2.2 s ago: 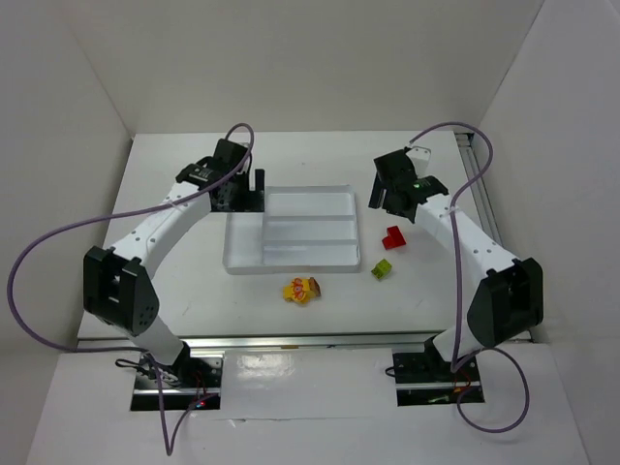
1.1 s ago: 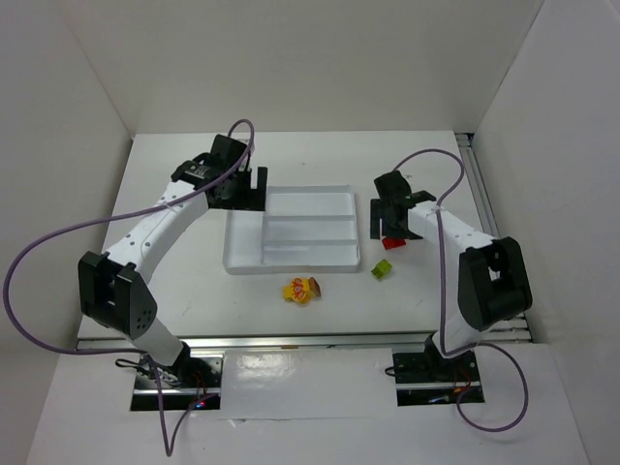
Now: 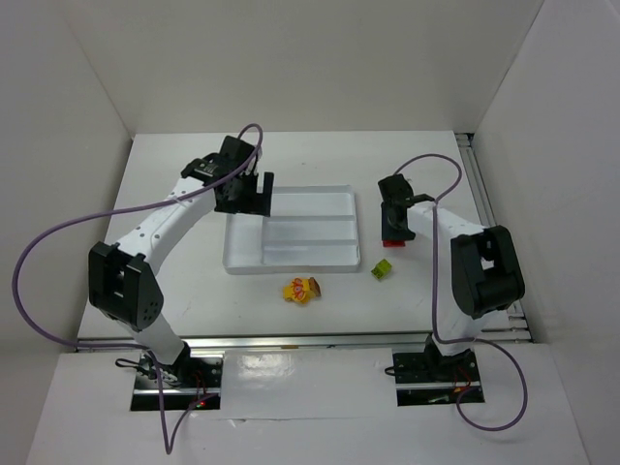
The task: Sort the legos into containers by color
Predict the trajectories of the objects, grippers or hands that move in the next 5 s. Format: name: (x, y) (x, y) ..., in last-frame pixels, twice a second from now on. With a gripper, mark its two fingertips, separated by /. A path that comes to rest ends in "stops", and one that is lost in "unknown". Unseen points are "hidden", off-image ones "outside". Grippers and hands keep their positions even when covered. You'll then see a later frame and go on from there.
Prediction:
red lego brick: (393, 242) (364, 207) (344, 188) (335, 185) (330, 183) (331, 182) (320, 169) (297, 164) (277, 199) (282, 202) (290, 201)
red lego brick: hidden (358, 188) (354, 186) (345, 182) (341, 181) (343, 181) (349, 183) (353, 188) (342, 199) (336, 203) (334, 204)
robot's left gripper: (237, 211)/(268, 213) (298, 189)/(317, 201) (316, 178)/(330, 207) (324, 173)/(335, 205) (330, 170)/(340, 194) (334, 177)/(339, 189) (326, 172)/(331, 184) (296, 138)/(306, 142) (273, 199)/(283, 199) (277, 203)/(287, 202) (273, 200)/(298, 199)
robot's right gripper: (391, 239)/(402, 239) (368, 182)/(377, 185) (349, 181)/(351, 188) (340, 184)/(341, 191) (337, 181)/(337, 189) (338, 179)/(338, 186) (353, 187)/(355, 194) (339, 184)/(348, 187) (335, 197)/(345, 199) (330, 202)/(340, 204) (320, 196)/(343, 199)

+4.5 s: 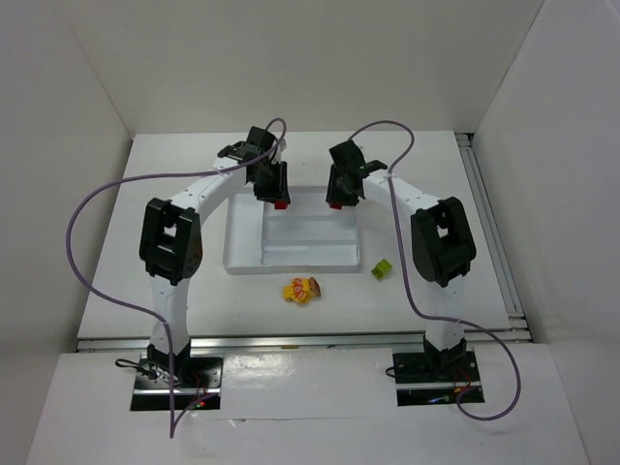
red lego brick: (281, 202) (289, 201) (294, 201) stops
lime green lego brick: (379, 271) (379, 271) (379, 271) (379, 271) (378, 271) (377, 269) (377, 266) (368, 245) (340, 200) (331, 196) (330, 196)
lime green lego brick: (385, 266) (385, 266) (385, 266) (385, 266) (384, 266) (381, 263) (380, 260) (372, 241) (347, 199) (340, 194) (338, 195)
robot's left gripper: (277, 202)/(287, 202) (273, 200)/(297, 199) (264, 177)/(291, 176) (248, 219)/(275, 220) (254, 215)/(281, 216) (256, 215)/(282, 217) (257, 214)/(283, 217) (265, 211)/(289, 215) (308, 188)/(313, 195) (322, 187)/(320, 195) (329, 195)/(326, 203)
robot's right gripper: (330, 202)/(340, 204) (320, 197)/(342, 200) (349, 194)/(374, 199) (374, 262)/(401, 267) (371, 268)/(392, 279) (372, 257)/(388, 268) (376, 257)/(386, 263) (371, 239)/(382, 244) (342, 194)/(346, 194) (340, 190)/(341, 188) (338, 189)/(339, 188)

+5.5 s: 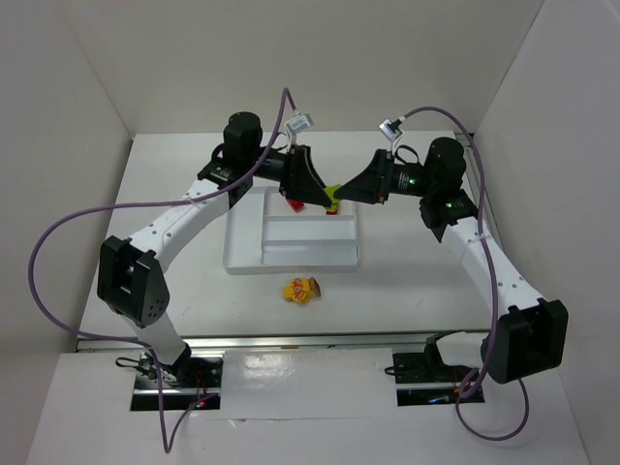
lime green lego brick: (328, 197) (314, 194) (294, 198) (291, 221) (292, 230) stops
lime green lego brick: (336, 196) (341, 194) (343, 197) (334, 215) (333, 227) stops
robot's left gripper: (334, 199)/(332, 203) (330, 199)/(329, 201) (293, 195)/(297, 194) (286, 232)/(296, 230) (278, 232)/(300, 231) (252, 201)/(281, 203) (229, 222)/(257, 222) (234, 224)/(262, 223) (237, 224)/(264, 223) (240, 224)/(266, 222) (242, 225)/(269, 223)
robot's right gripper: (334, 192)/(335, 191) (336, 192)/(338, 191) (341, 192)/(348, 194) (330, 216)/(341, 219) (323, 224)/(350, 229) (316, 233)/(343, 232) (303, 298)/(324, 283) (312, 296)/(330, 277) (303, 297)/(317, 280) (297, 308)/(308, 292) (296, 306)/(309, 287)

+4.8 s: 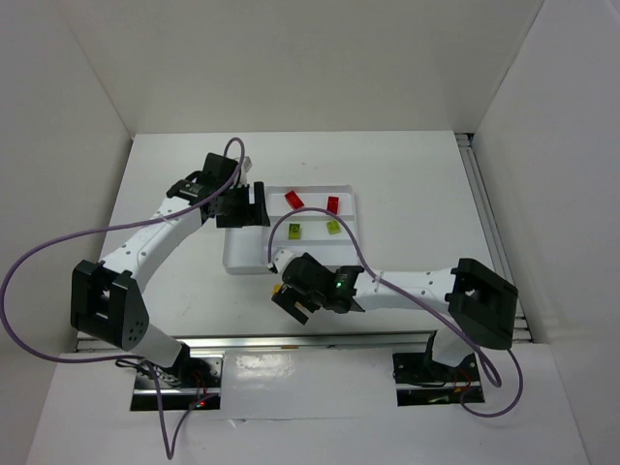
yellow lego with orange pattern: (285, 293) (284, 293) (279, 254) (300, 220) (298, 221) (296, 222) (296, 222) (294, 219) (283, 209) (269, 199) (258, 207)
robot's left gripper: (242, 225)/(268, 223) (243, 225)/(269, 223) (245, 184)/(272, 182) (264, 197)/(282, 190) (282, 219)/(291, 208) (292, 217)/(296, 210) (294, 217)/(298, 210) (296, 216)/(298, 212) (277, 197)/(279, 193) (263, 192)/(269, 188) (253, 200)/(261, 196)
robot's right gripper: (295, 309)/(314, 283) (297, 301)/(304, 291) (291, 272)/(301, 262) (310, 241)/(323, 233) (308, 241)/(321, 234) (307, 241)/(319, 234) (306, 240)/(319, 233) (306, 240)/(318, 233) (305, 240)/(317, 234) (310, 242)/(323, 235) (356, 212)/(369, 212)

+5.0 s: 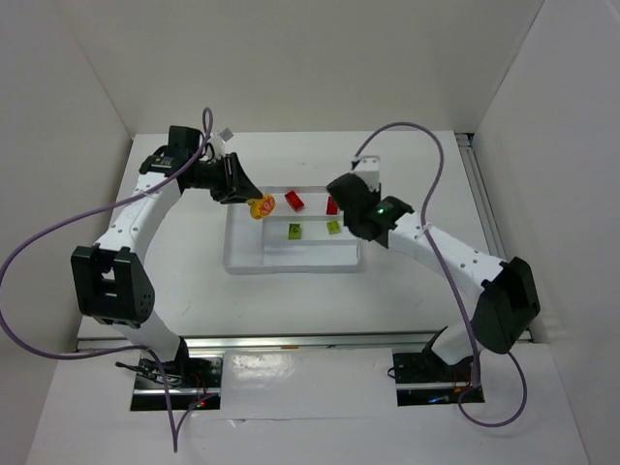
yellow lego with orange pattern: (261, 206) (210, 218) (189, 232) (194, 241) stops
plain yellow lego brick: hidden hidden hidden hidden (379, 208) (339, 211) (321, 225) (319, 227) (318, 226) (304, 212) (281, 194)
brown lego plate: hidden (400, 227) (400, 234) (402, 232) (381, 215) (344, 219) (326, 235) (324, 236) (324, 236) (329, 232) (345, 223)
robot's left gripper: (253, 200)/(261, 196) (205, 209)/(216, 205) (180, 229)/(191, 223) (177, 237)/(204, 223) (213, 172)/(237, 167) (287, 192)/(296, 198) (320, 204)/(324, 219) (326, 213)/(328, 223) (324, 218)/(325, 219) (299, 192)/(301, 194) (279, 185)/(284, 185)
robot's right gripper: (357, 212)/(369, 212) (394, 212)/(405, 216) (398, 229)/(409, 234) (401, 228)/(411, 233) (376, 209)/(386, 212) (336, 216)/(339, 213) (322, 233)/(324, 229) (321, 235)/(322, 231) (321, 236)/(322, 232) (324, 230)/(326, 227) (339, 218)/(347, 218)

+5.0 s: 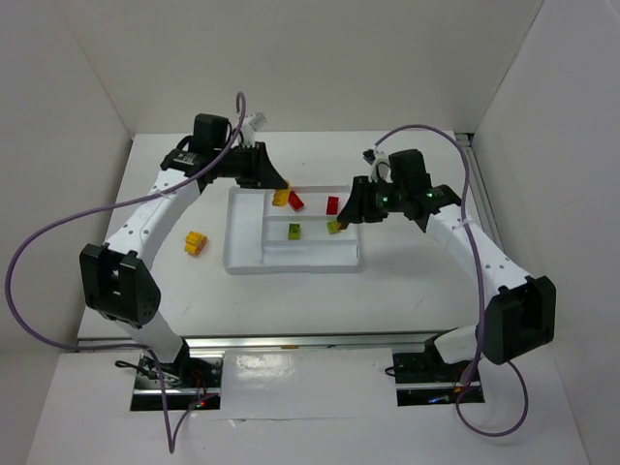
plain yellow lego brick: (281, 194) (244, 222) stops
brown lego plate: (345, 223) (344, 231) (335, 244) (337, 248) (337, 255) stops
robot's left gripper: (279, 185)/(284, 185) (240, 216)/(247, 215) (229, 211)/(255, 208) (209, 199)/(239, 195) (179, 232)/(210, 226) (174, 238)/(202, 230) (183, 236)/(208, 230) (184, 239)/(202, 235) (189, 241)/(211, 235) (193, 239)/(214, 232) (186, 239)/(212, 233)
robot's right gripper: (339, 218)/(347, 218) (337, 230)/(347, 230) (330, 241)/(341, 241) (328, 245)/(344, 246) (330, 242)/(351, 243) (331, 234)/(353, 234) stops

